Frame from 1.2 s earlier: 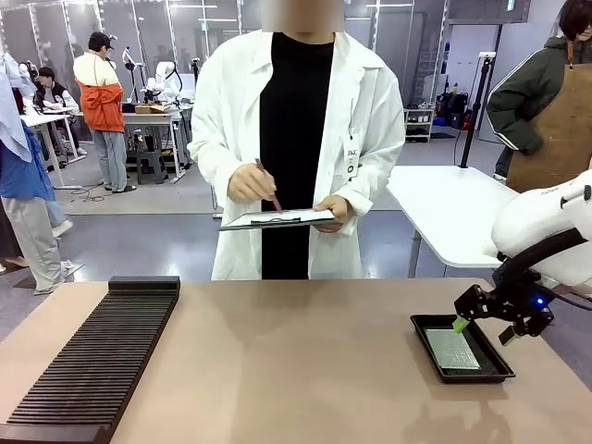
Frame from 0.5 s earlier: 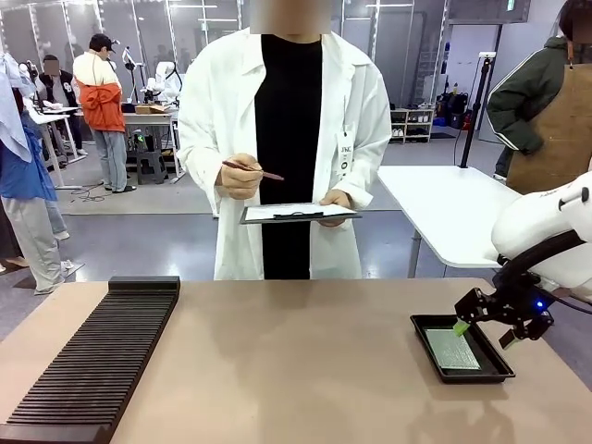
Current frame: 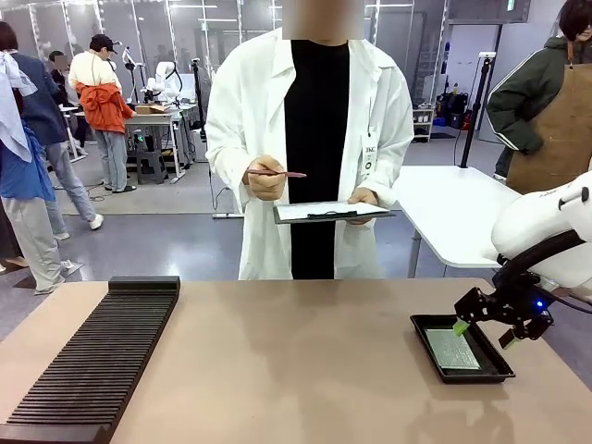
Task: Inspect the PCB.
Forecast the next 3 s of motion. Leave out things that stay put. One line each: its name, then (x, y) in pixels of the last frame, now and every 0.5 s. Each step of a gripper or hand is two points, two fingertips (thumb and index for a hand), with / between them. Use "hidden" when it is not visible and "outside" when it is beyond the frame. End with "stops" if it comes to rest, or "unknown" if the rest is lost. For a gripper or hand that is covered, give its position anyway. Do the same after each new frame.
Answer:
clipboard with white paper: (332, 212) (328, 216) (325, 219) (295, 213) (285, 206) (299, 204) (294, 203)
maroon pen: (277, 173) (269, 176) (262, 178) (267, 189) (280, 189) (290, 183) (288, 191)
hand on the left: (279, 169)/(283, 177) (271, 171)/(276, 178) (263, 173)/(270, 180) (273, 188)/(269, 193) (289, 191)/(280, 198) (300, 185)/(293, 194) (297, 192)/(290, 197)
hand on the right: (350, 202)/(348, 219) (345, 202)/(343, 218) (340, 202)/(338, 216) (324, 199)/(321, 213) (319, 197)/(313, 210) (327, 196)/(317, 207) (326, 195)/(314, 205)
robot's right gripper: (503, 343)/(461, 330) (511, 336)/(469, 320) (579, 298)/(549, 256) outside outside stops

